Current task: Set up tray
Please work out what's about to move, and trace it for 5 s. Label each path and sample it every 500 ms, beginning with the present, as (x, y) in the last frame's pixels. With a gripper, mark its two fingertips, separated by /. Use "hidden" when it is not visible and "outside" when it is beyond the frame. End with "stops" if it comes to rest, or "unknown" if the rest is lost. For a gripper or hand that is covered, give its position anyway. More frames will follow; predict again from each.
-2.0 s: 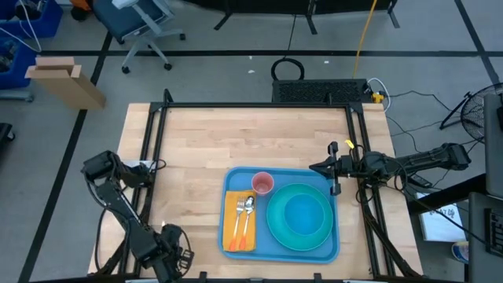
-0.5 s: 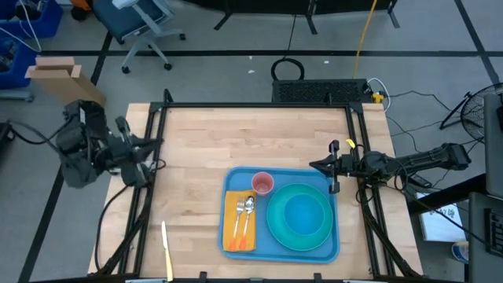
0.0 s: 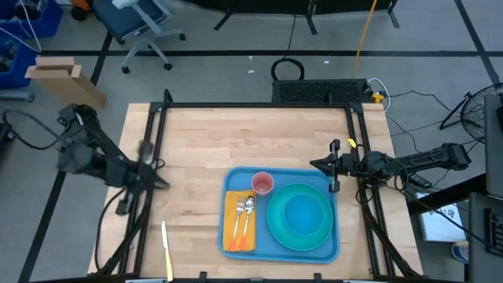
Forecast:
knife with cream handle: (167, 251) (167, 251) (167, 251) (167, 251) (167, 251) (168, 250) (171, 247) (173, 245) (182, 234) (205, 220) (226, 211)
robot's left gripper: (173, 186)/(172, 189) (210, 214)/(203, 228) (210, 236)/(201, 250) (187, 248)/(175, 253) (174, 256)/(162, 260) (175, 257)/(162, 260) (173, 256)/(165, 257) (173, 256)/(170, 257) (181, 241)/(179, 241) (207, 228)/(204, 228) (232, 217)/(229, 217)

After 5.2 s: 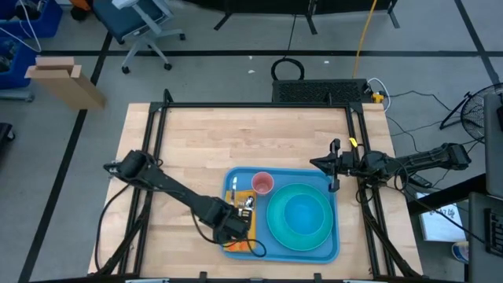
knife with cream handle: (232, 208) (231, 215) (230, 218) stops
robot's left gripper: (233, 214)/(230, 214) (235, 223)/(232, 223) (232, 225)/(229, 225) (230, 226)/(227, 225) (231, 226)/(227, 226) (231, 224)/(226, 225) (217, 217)/(217, 217) (220, 180)/(220, 181) (207, 160)/(207, 160) (201, 153)/(201, 153) (199, 155)/(199, 155)

